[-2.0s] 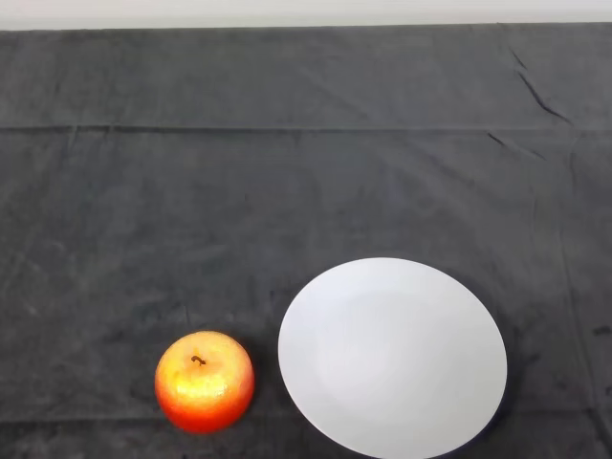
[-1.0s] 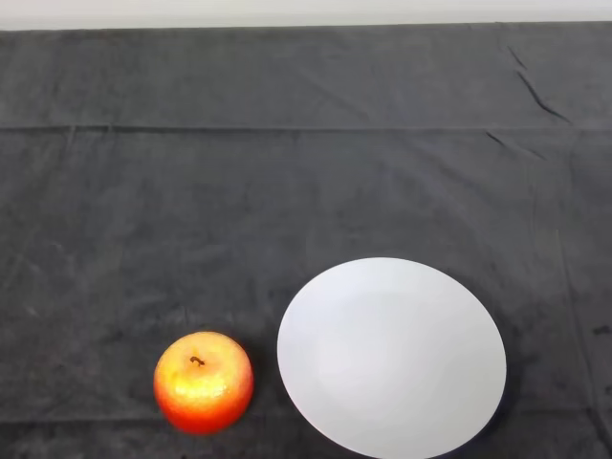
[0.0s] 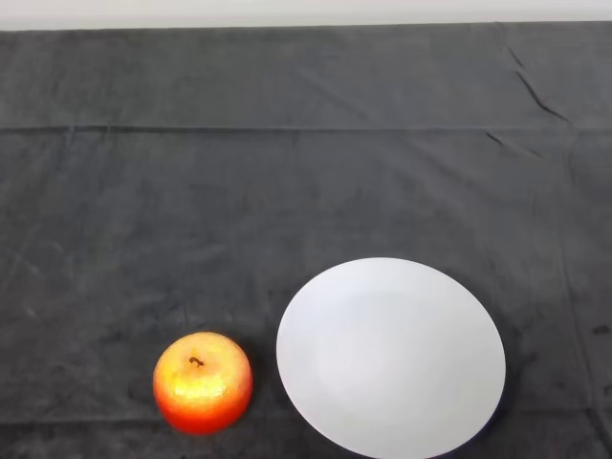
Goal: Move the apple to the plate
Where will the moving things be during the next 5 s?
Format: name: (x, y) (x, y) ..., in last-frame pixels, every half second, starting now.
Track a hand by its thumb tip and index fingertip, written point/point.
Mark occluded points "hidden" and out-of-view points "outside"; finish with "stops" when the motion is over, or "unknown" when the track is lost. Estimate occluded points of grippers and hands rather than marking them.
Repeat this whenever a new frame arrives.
red and yellow apple: (205, 382) (205, 382) (205, 382) (205, 382) (205, 382) (205, 382) (205, 382) (205, 382) (205, 382) (205, 382) (210, 355)
black robot hand: outside outside outside (69, 376)/(0, 186) (157, 366)/(0, 164) (211, 368)/(90, 156) (233, 403)/(139, 179) (237, 430)/(158, 203) (237, 442)/(171, 226) (243, 456)/(194, 254) (251, 406)/(239, 299)

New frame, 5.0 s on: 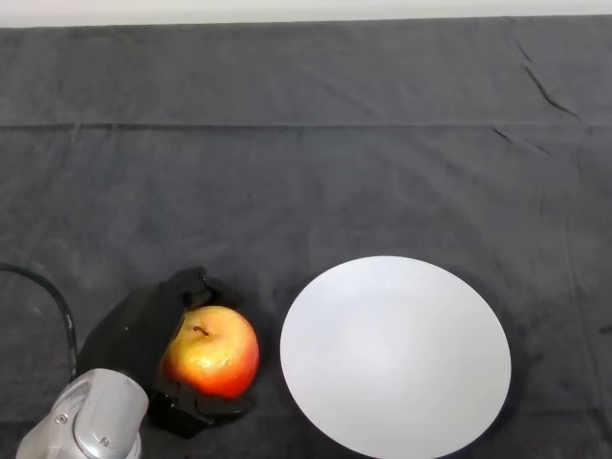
red and yellow apple: (210, 355) (195, 342) (217, 273) (263, 258) (297, 254) (359, 268) (418, 295) (440, 325) (439, 336) stops
black robot hand: (251, 406)/(239, 299) (234, 395)/(223, 286) (258, 329)/(241, 210) (301, 315)/(285, 195) (333, 311)/(322, 192) (390, 326)/(388, 209) (442, 358)/(452, 242) (460, 389)/(478, 276) (448, 413)/(455, 240) (438, 403)/(426, 199) (422, 334)/(397, 104)

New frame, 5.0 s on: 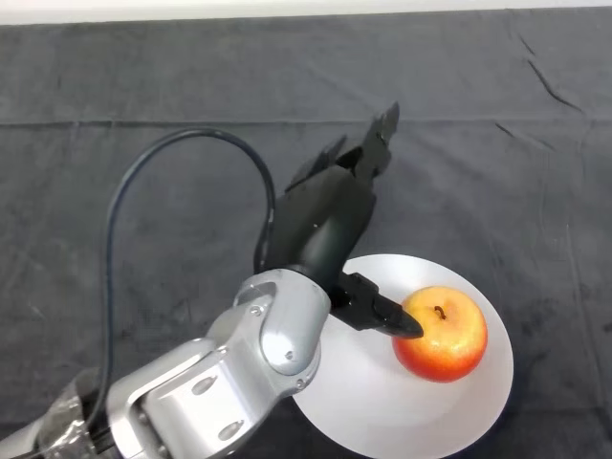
black robot hand: (422, 334)/(397, 104) (338, 312)/(290, 67) (258, 290)/(164, 32) (169, 283)/(20, 12) (55, 282)/(0, 19) outside outside outside outside outside outside

